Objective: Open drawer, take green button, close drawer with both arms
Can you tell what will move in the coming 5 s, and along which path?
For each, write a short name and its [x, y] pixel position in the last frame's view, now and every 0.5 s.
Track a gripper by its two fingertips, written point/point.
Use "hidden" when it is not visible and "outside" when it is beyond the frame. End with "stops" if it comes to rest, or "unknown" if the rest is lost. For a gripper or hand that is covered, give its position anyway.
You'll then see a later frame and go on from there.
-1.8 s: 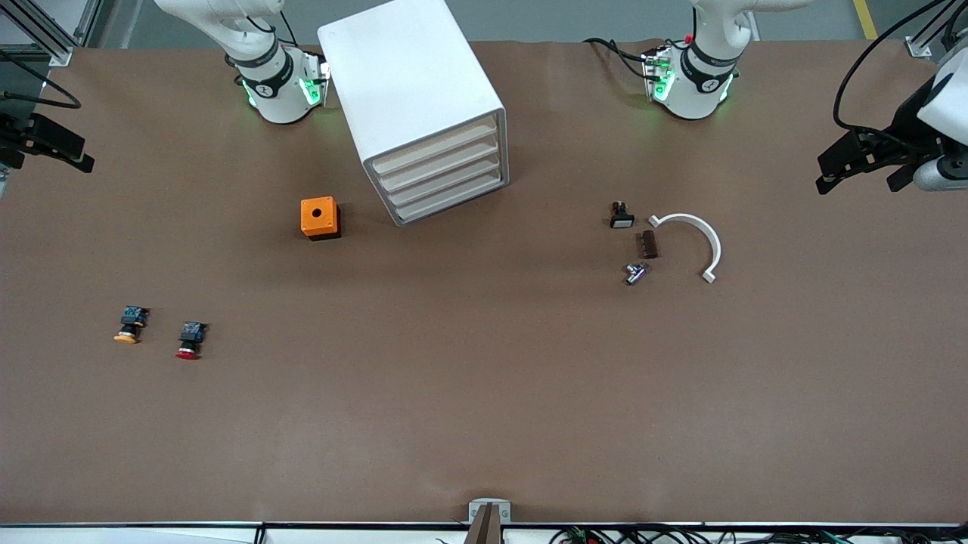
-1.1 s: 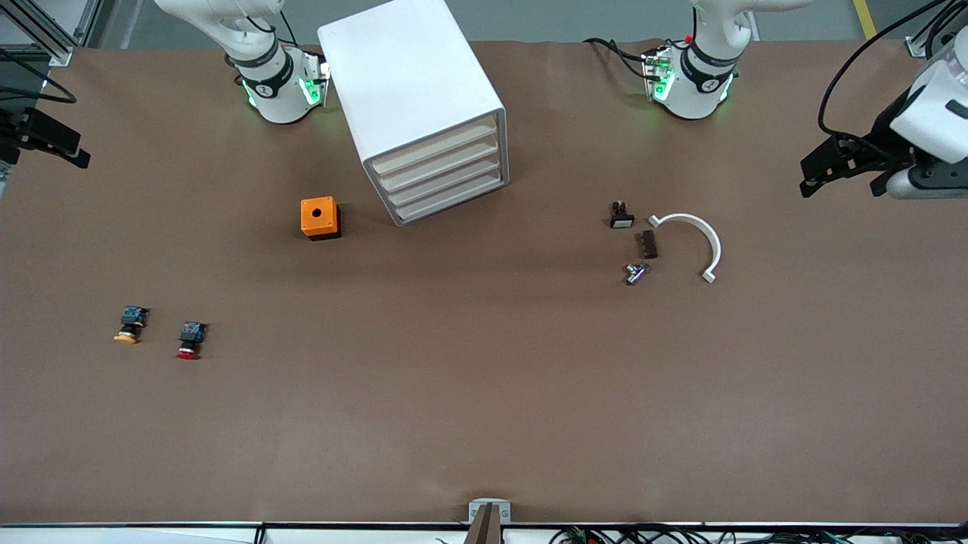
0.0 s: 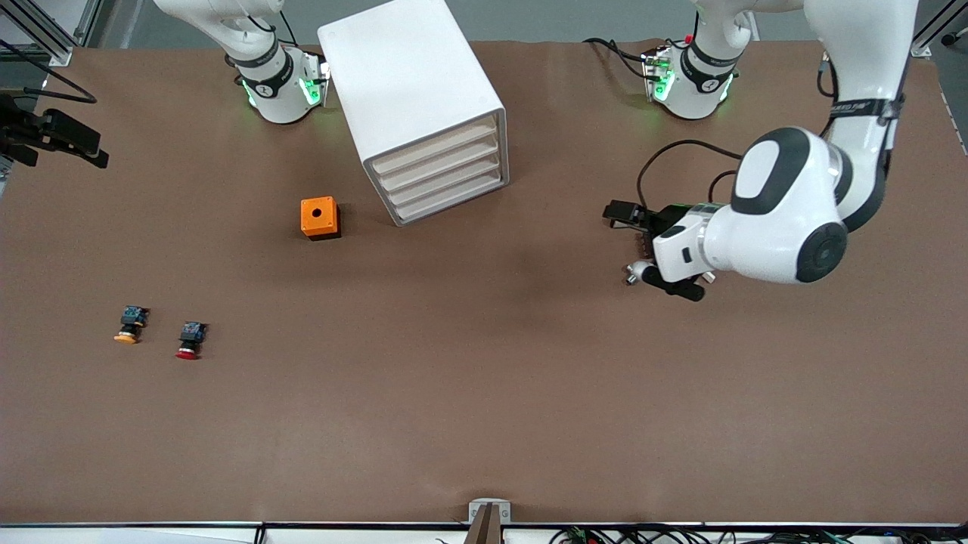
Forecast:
white drawer: [428, 142] [428, 142] [428, 142] [428, 142] [428, 142] [428, 142] [428, 142] [428, 142] [429, 146] [434, 159] [440, 174]
robot's left gripper: [607, 212]/[644, 229] [548, 206]/[574, 228] [523, 207]/[532, 228] [492, 186]/[498, 205] [480, 180]/[484, 199] [461, 170]/[465, 188] [452, 170]/[454, 182] [445, 172]/[446, 177] [447, 178]/[447, 181] [451, 193]/[452, 196] [458, 210]/[458, 213]
robot's right gripper: [39, 160]/[104, 162] [40, 160]/[105, 162] [40, 160]/[105, 162] [40, 160]/[105, 162] [40, 160]/[105, 162] [56, 161]/[121, 160] [104, 155]/[168, 158] [110, 154]/[175, 157] [110, 154]/[174, 157] [126, 150]/[190, 156] [227, 139]/[287, 153]

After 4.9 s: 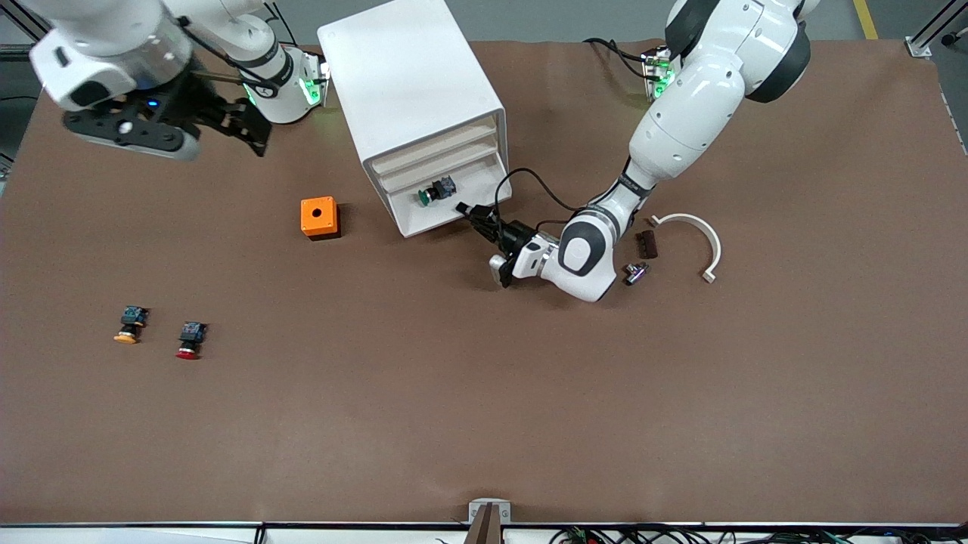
white drawer: [439, 171] [445, 186] [452, 202] [455, 210] stops
green push button: [437, 190] [443, 207] [449, 224] [452, 233] hidden hidden [452, 233] [452, 233] [452, 233] [452, 233] [427, 241]
robot's left gripper: [456, 206]/[457, 209] [469, 233]/[470, 236] [474, 246]/[475, 249] [476, 252]/[481, 261] [499, 270]/[513, 283] [525, 284]/[548, 296] [556, 298]/[584, 311] [587, 313]/[621, 332] [601, 327]/[638, 348] [593, 333]/[636, 339] [555, 324]/[598, 314]
robot's right gripper: [199, 139]/[260, 150] [311, 154]/[363, 175] [396, 178]/[437, 206] [429, 205]/[461, 237] [435, 221]/[462, 253] [442, 216]/[468, 248] [445, 208]/[470, 239] [446, 206]/[471, 237] [448, 205]/[473, 235] [457, 215]/[469, 228] [450, 214]/[462, 228]

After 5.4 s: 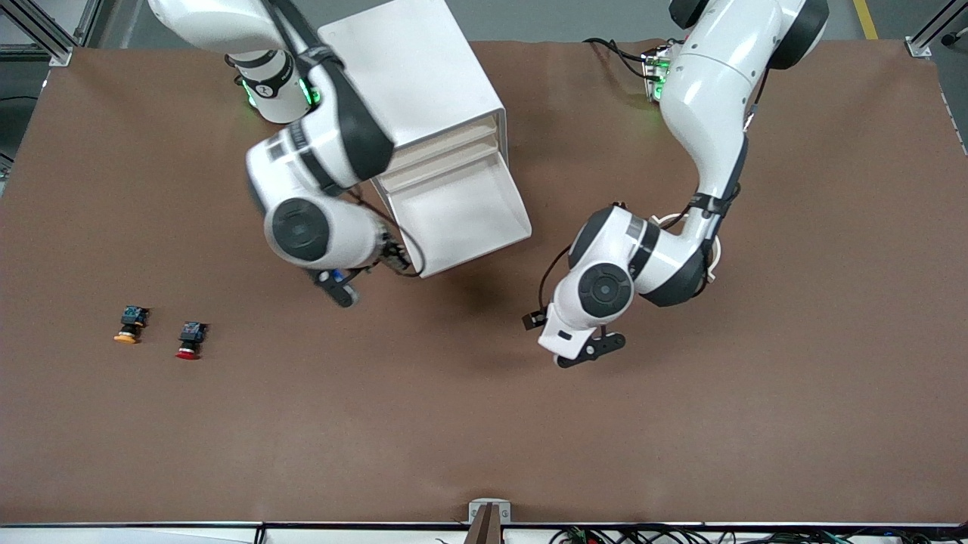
white drawer: [455, 210] [455, 210] [455, 210] [452, 204] [444, 183] [436, 163] [431, 150] [428, 142] stops
green push button: [387, 254] [279, 298] [241, 329] [226, 350] [223, 358] [228, 355] [231, 350] [233, 348] stops
robot's left gripper: [536, 320]/[575, 306] [493, 298]/[530, 285] [463, 280]/[500, 267] [448, 267]/[485, 253] [432, 247]/[469, 234] [420, 230]/[456, 217] [409, 215]/[445, 202] [402, 207]/[438, 194] [401, 209]/[436, 196] [440, 268]/[479, 258] [525, 320]/[569, 319]
robot's right gripper: [385, 234]/[400, 248] [278, 273]/[298, 281] [240, 308]/[260, 311] [223, 331]/[243, 331] [217, 343]/[235, 343] [224, 336]/[242, 336] [227, 329]/[245, 330] [228, 329]/[246, 329] [214, 333]/[253, 334] [200, 337]/[243, 337] [159, 290]/[211, 287]

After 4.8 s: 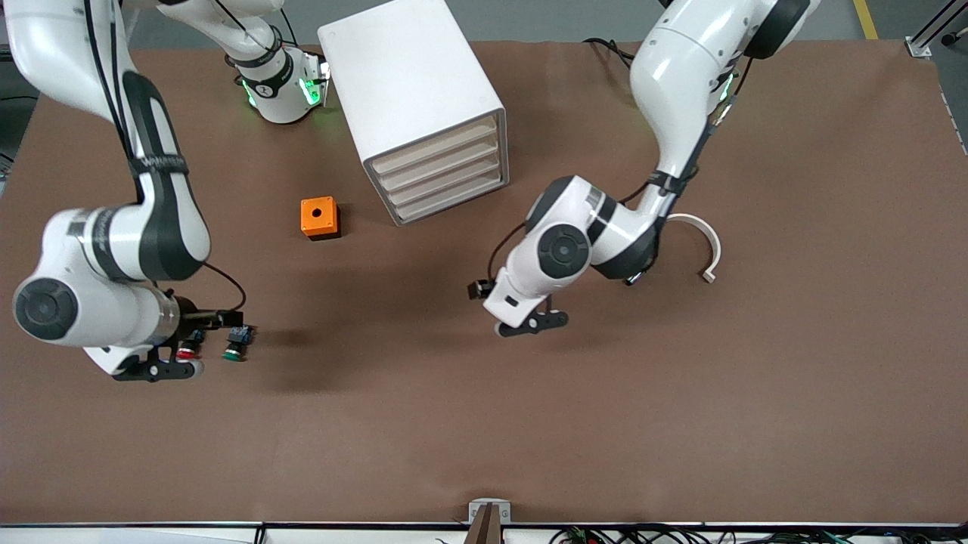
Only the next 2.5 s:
robot's left gripper: [482, 295]/[523, 288] [565, 337]/[612, 338] [671, 348]/[725, 351] [764, 300]/[827, 300] [821, 239]/[889, 235] [815, 193]/[880, 190]
robot's right gripper: [189, 322]/[236, 320] [122, 241]/[179, 239] [62, 175]/[128, 173] [42, 162]/[110, 162] [34, 173]/[101, 174] [48, 194]/[114, 194]

